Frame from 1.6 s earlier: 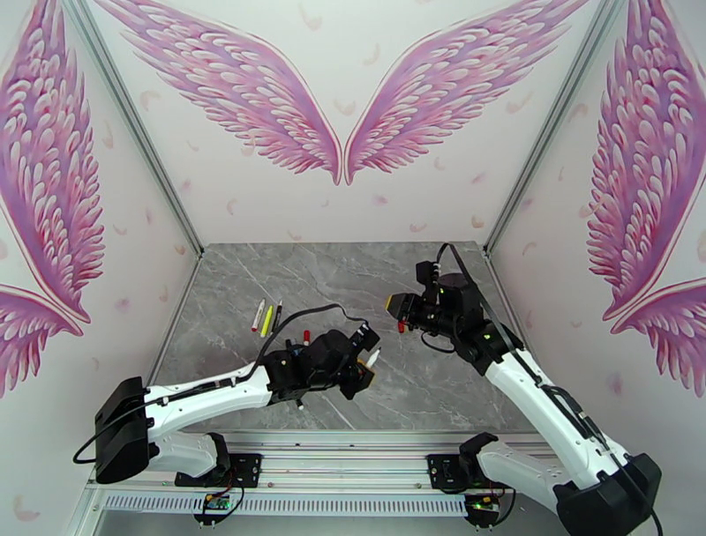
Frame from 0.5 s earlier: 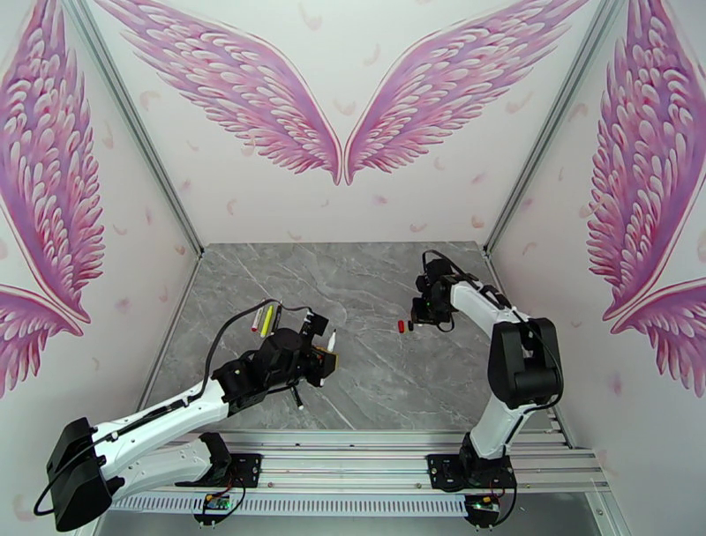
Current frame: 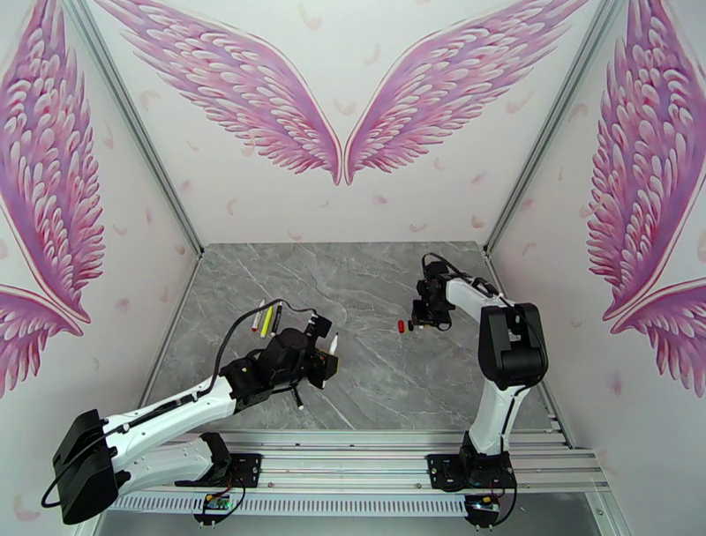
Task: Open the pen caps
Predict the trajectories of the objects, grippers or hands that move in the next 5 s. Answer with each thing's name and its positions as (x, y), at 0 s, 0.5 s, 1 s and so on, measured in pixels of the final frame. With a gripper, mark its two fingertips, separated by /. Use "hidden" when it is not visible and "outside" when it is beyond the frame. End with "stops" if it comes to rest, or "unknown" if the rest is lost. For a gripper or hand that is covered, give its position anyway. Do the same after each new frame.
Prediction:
white pen: (330, 361) (331, 362) (325, 356) (311, 338) hidden (286, 319) stops
left gripper: (336, 363)/(330, 362) (338, 364)/(331, 363) (332, 358)/(325, 357) (316, 340)/(309, 339) (300, 324)/(292, 322) (291, 321)/(283, 320) (289, 320)/(282, 319) (291, 320)/(280, 319) (291, 324)/(278, 323) (294, 349)/(280, 348) (296, 374)/(283, 373)
right gripper: (417, 321)/(424, 320) (414, 322)/(424, 321) (408, 324)/(420, 322) (400, 327)/(409, 322) (377, 340)/(384, 333) (363, 351)/(369, 343) (358, 353)/(365, 345) (357, 354)/(363, 346) (354, 358)/(361, 350) stops

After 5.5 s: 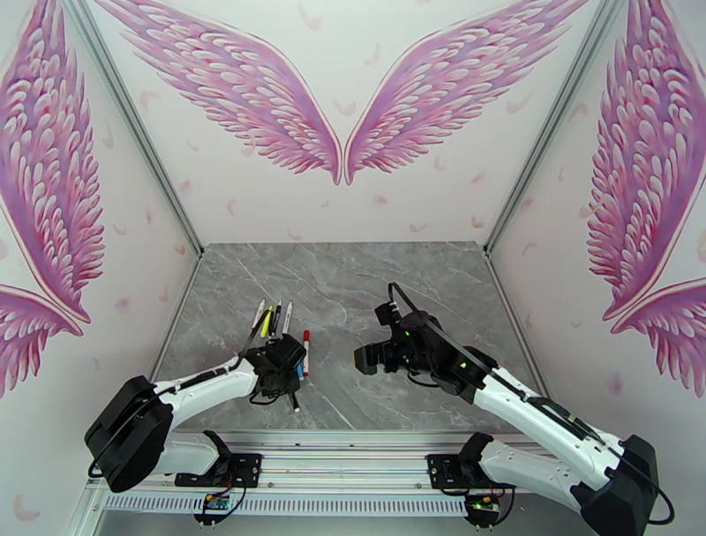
black pen with white ends: (290, 389) (292, 388) (293, 388) (292, 389) (289, 390) (286, 385) (291, 374) (332, 361) (355, 358) stops
white pen cap: hidden hidden hidden hidden hidden hidden hidden (337, 337) (360, 333) hidden hidden
left gripper: (295, 385)/(282, 384) (293, 386)/(281, 385) (293, 386)/(280, 385) (296, 386)/(284, 385) (294, 387)/(285, 386) (290, 382)/(283, 381) (296, 373)/(289, 371) (335, 362)/(330, 361) (356, 360)/(352, 358) (360, 363)/(355, 360) (365, 366)/(359, 362)
right gripper: (354, 363)/(360, 355) (354, 363)/(360, 355) (355, 363)/(361, 355) (355, 364)/(361, 356) (355, 364)/(361, 356) (355, 363)/(360, 355) (355, 359)/(360, 350) (357, 349)/(362, 340) (357, 346)/(361, 337) (359, 344)/(363, 337) (362, 343)/(365, 337)

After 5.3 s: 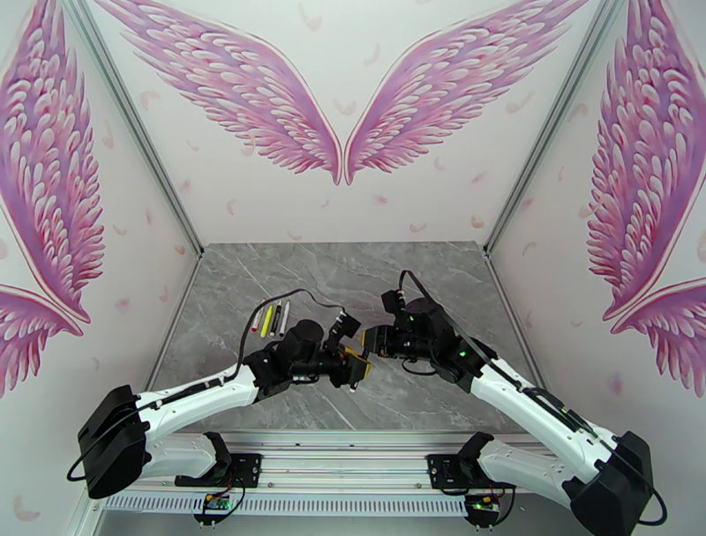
black pen with white ends: (360, 363) (361, 361) (364, 361) (366, 364) (356, 366) (336, 364) (320, 360) (319, 362) (322, 365) (322, 365) (316, 355)
left gripper: (367, 368)/(361, 363) (370, 366)/(362, 360) (373, 364)/(366, 360) (375, 365)/(368, 361) (364, 368)/(357, 364) (343, 366)/(336, 363) (328, 362)/(320, 359) (327, 364)/(319, 361) (330, 367)/(322, 364) (330, 367)/(322, 364) (322, 358)/(315, 355)
right gripper: (363, 342)/(366, 337) (363, 340)/(367, 335) (368, 338)/(371, 333) (372, 337)/(376, 332) (382, 333)/(386, 329) (394, 335)/(399, 331) (399, 341)/(405, 339) (397, 337)/(404, 336) (398, 340)/(405, 339) (396, 340)/(408, 339) (393, 338)/(404, 334)

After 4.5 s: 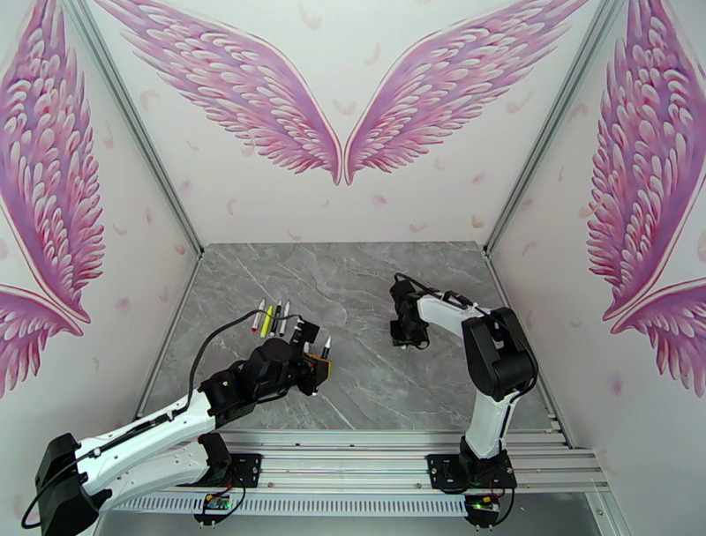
black pen with white ends: (322, 365) (316, 355) (310, 344) (303, 333) (297, 322) stops
left gripper: (330, 367)/(322, 364) (322, 358)/(315, 355) (315, 347)/(307, 345) (308, 334)/(301, 333) (302, 322)/(295, 320) (300, 318)/(292, 317) (301, 319)/(291, 318) (301, 318)/(288, 317) (297, 323)/(282, 322) (295, 349)/(279, 348) (294, 365)/(279, 364)
right gripper: (396, 340)/(408, 339) (393, 338)/(404, 334) (390, 337)/(399, 333) (386, 340)/(393, 334) (382, 343)/(387, 336) (381, 345)/(385, 337) (381, 345)/(385, 337) (380, 346)/(384, 338) (375, 350)/(380, 342) (367, 358)/(373, 350) (362, 363)/(368, 355)

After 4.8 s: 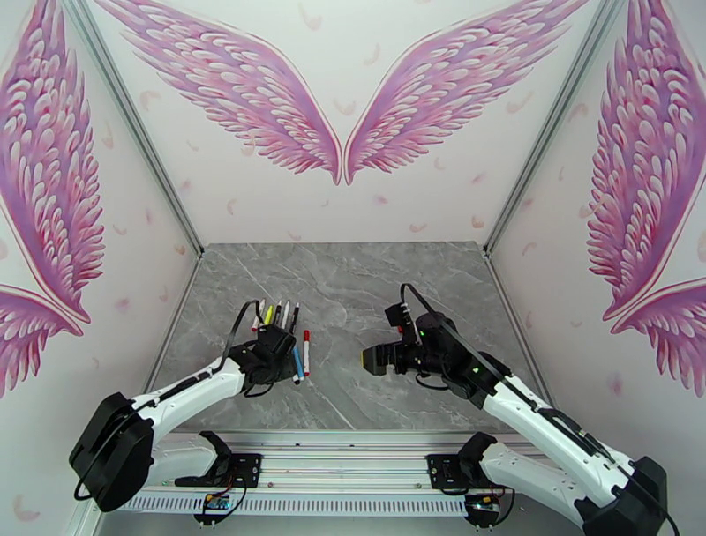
white marker with black tip: (291, 364) (291, 364) (290, 364) (287, 364) (287, 365) (302, 366) (317, 367) (331, 367) (338, 365) stops
left gripper: (293, 365)/(278, 364) (294, 365)/(279, 364) (293, 365)/(281, 364) (291, 364)/(281, 363) (291, 366)/(283, 365) (306, 369)/(299, 368) (320, 373)/(314, 371) (334, 376)/(328, 373) (341, 374)/(334, 372) stops
right gripper: (363, 363)/(368, 355) (362, 364)/(367, 356) (361, 364)/(366, 356) (361, 364)/(366, 356) (359, 364)/(365, 356) (351, 356)/(357, 348) (342, 348)/(348, 340) (336, 342)/(343, 333) (340, 343)/(345, 335) stops

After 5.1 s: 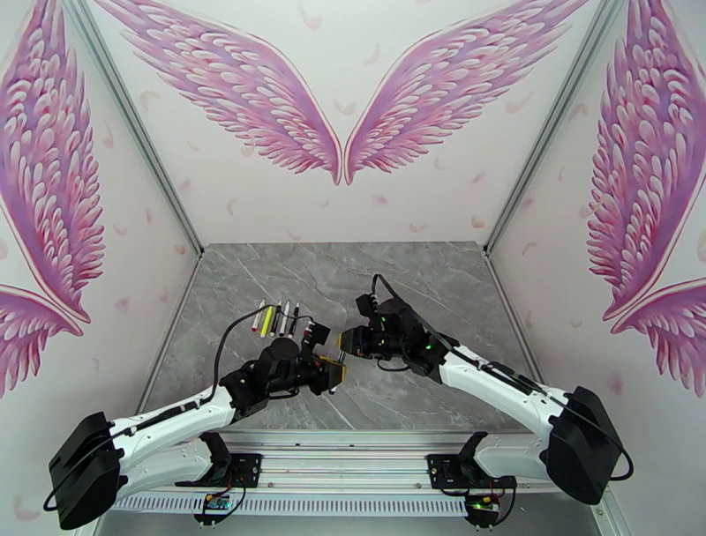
white marker with black tip: (338, 367) (342, 366) (352, 365) (360, 364) (364, 363) (360, 362) (351, 361) (339, 358) stops
black marker cap: (344, 344) (348, 343) (359, 342) hidden hidden hidden hidden hidden hidden hidden hidden
left gripper: (344, 372)/(338, 368) (350, 372)/(342, 368) (361, 371)/(353, 365) (370, 367)/(363, 362) (375, 365)/(367, 359) (370, 364)/(362, 359) (359, 365)/(351, 360) (347, 364)/(339, 360) stops
right gripper: (340, 343)/(345, 339) (344, 343)/(348, 339) (354, 343)/(359, 337) (364, 337)/(369, 333) (369, 334)/(373, 329) (368, 333)/(373, 328) (384, 328)/(388, 323) (398, 328)/(403, 324) (403, 335)/(409, 333) (406, 335)/(413, 334) (407, 337)/(415, 336)

